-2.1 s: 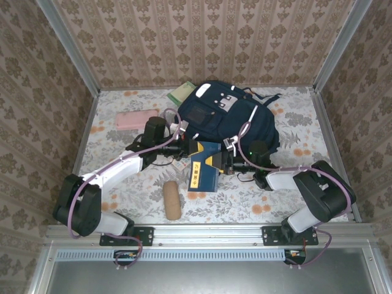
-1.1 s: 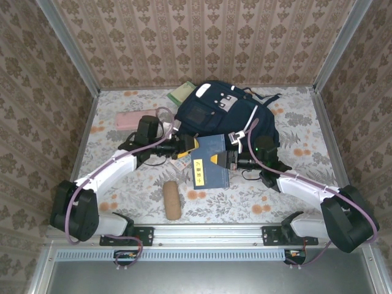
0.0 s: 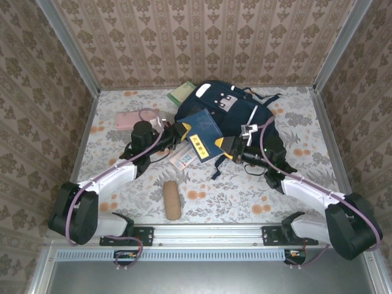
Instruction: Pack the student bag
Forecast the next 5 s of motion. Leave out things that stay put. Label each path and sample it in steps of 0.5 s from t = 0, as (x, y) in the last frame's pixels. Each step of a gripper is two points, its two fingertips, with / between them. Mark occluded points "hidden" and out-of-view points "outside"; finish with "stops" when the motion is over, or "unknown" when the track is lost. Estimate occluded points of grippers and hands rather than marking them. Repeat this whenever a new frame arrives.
blue book with yellow label: (203, 136) (204, 126) (205, 124) (206, 121) (244, 118) (282, 125) (288, 132) (284, 135) (287, 136) (294, 130) (265, 122)
robot's left gripper: (190, 128)/(190, 128) (186, 117)/(186, 117) (190, 119)/(190, 118) (190, 119)/(190, 118) (193, 116)/(201, 110) (231, 120)/(241, 118) (244, 131)/(252, 130) (248, 131)/(255, 132) (249, 131)/(249, 131) (236, 95)/(236, 95) (234, 93)/(234, 93)
robot's right gripper: (216, 142)/(220, 148) (228, 133)/(230, 145) (218, 122)/(219, 131) (215, 126)/(215, 128) (240, 127)/(240, 128) (288, 133)/(289, 135) (289, 139)/(291, 141) (285, 143)/(286, 144) (286, 145)/(287, 146) (300, 141)/(302, 142) (261, 125)/(262, 126)

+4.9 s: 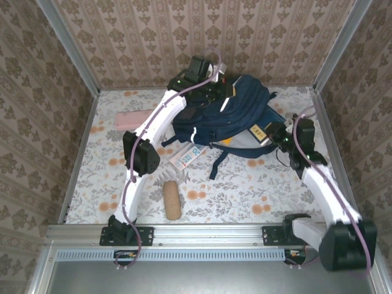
navy backpack: (225, 117) (224, 116) (223, 115) (222, 114) (218, 111) (213, 109) (211, 107) (209, 106) (209, 107) (218, 111) (226, 119)
brown glasses case: (172, 200) (172, 200) (172, 200) (172, 200) (172, 200) (177, 199) (184, 198) (196, 187) (257, 132) (252, 121) hidden
green notebook: hidden hidden hidden hidden (175, 94) hidden hidden hidden hidden hidden (161, 94)
robot's left gripper: (234, 94)/(234, 94) (234, 91)/(234, 91) (231, 90)/(231, 90) (227, 87)/(227, 87) (217, 83)/(217, 83) (208, 79)/(208, 79) (211, 80)/(211, 80) (211, 81)/(211, 81) (215, 83)/(215, 83) (225, 84)/(225, 84) (241, 93)/(241, 93)
robot's right gripper: (268, 127)/(269, 128) (232, 115)/(232, 116) (238, 117)/(248, 128) (223, 146)/(240, 144) (167, 193)/(182, 177) (165, 203)/(177, 185) (175, 206)/(186, 189) (192, 190)/(201, 180) (249, 130)/(259, 135) (245, 115)/(252, 122) (225, 109)/(230, 116)

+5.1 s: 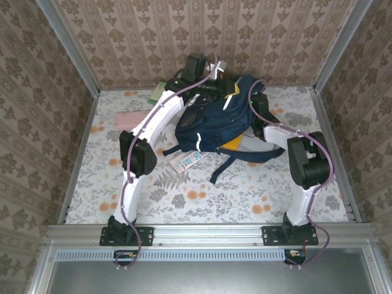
robot's left gripper: (239, 92)/(239, 92) (234, 89)/(234, 89) (232, 89)/(232, 89) (227, 110)/(234, 107) (171, 153)/(179, 146) (172, 169)/(178, 161) (171, 173)/(177, 165) (176, 173)/(179, 170) (177, 163)/(177, 163) (176, 157)/(176, 157) (178, 157)/(178, 157)
robot's right gripper: (220, 108)/(225, 115) (217, 111)/(227, 122) (244, 121)/(260, 132) (260, 126)/(281, 133) (235, 139)/(256, 140) (234, 139)/(255, 140) (233, 139)/(254, 140) (232, 140)/(253, 141) (222, 143)/(242, 145) (204, 152)/(214, 169) (188, 148)/(192, 160)

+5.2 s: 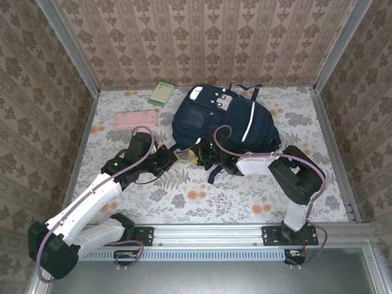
clear ruler set packet: (185, 154) (190, 158) (190, 156) (232, 138) (277, 133) (287, 135) (288, 136) (283, 135) hidden hidden hidden
robot's left gripper: (177, 159)/(177, 159) (169, 146)/(178, 139) (173, 118)/(183, 113) (196, 105)/(208, 102) (241, 121)/(251, 120) (254, 128)/(260, 127) (255, 128)/(255, 128) (232, 94)/(232, 94) (228, 95)/(228, 95) stops
robot's right gripper: (190, 151)/(192, 156) (194, 154)/(195, 156) (190, 151)/(191, 153) (238, 120)/(239, 122) (302, 120)/(303, 122) (305, 122)/(307, 124) (306, 123)/(307, 125) (311, 126)/(312, 128) (261, 113)/(262, 114) (225, 116)/(226, 118) (217, 109)/(222, 118)

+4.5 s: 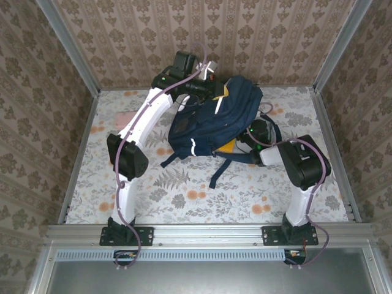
navy backpack: (223, 121) (223, 122) (222, 122) (222, 125) (221, 130) stops
pink pencil case: (137, 120) (137, 120) (137, 120) (137, 120) (137, 120) (137, 120) (137, 120) (137, 120) (137, 120) (139, 128) (140, 135)
robot's left gripper: (228, 94)/(228, 94) (227, 92)/(227, 92) (226, 93)/(226, 93) (225, 96)/(226, 96) (182, 97)/(192, 92) (124, 121)/(134, 103) (127, 131)/(134, 114) (132, 128)/(135, 111) (134, 127)/(137, 111) (135, 129)/(138, 114) (133, 145)/(138, 128)
robot's right gripper: (226, 116)/(227, 118) (217, 108)/(222, 117) (231, 111)/(242, 121) (251, 119)/(264, 129) (266, 97)/(283, 107) (232, 111)/(250, 116) (230, 112)/(248, 116) (227, 115)/(245, 118) (224, 117)/(243, 120) (220, 120)/(239, 122) (206, 126)/(223, 127)

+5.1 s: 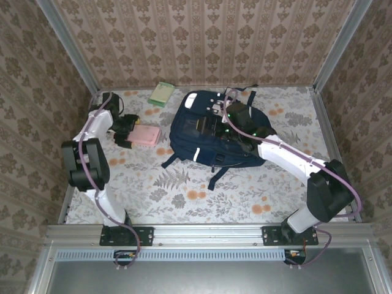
pink pencil case: (140, 135) (143, 134) (146, 133) (172, 122) (236, 108) (280, 107) (289, 110) (290, 110) (293, 111) (273, 122) (243, 130)
robot's left gripper: (133, 144)/(137, 126) (139, 140)/(145, 120) (141, 142)/(146, 122) (149, 133)/(159, 112) (189, 104)/(208, 96) (241, 123)/(253, 123) (249, 126)/(255, 125) (251, 129)/(252, 129) (245, 116)/(245, 116) (225, 96)/(225, 96) (225, 96)/(225, 96)
robot's right gripper: (199, 125)/(215, 129) (162, 134)/(175, 143) (158, 132)/(163, 136) (173, 124)/(175, 127) (255, 107)/(258, 112) (293, 113)/(296, 118) (293, 115)/(296, 120) (291, 115)/(294, 120) (296, 116)/(299, 122) (281, 127)/(284, 132) (249, 133)/(252, 136)

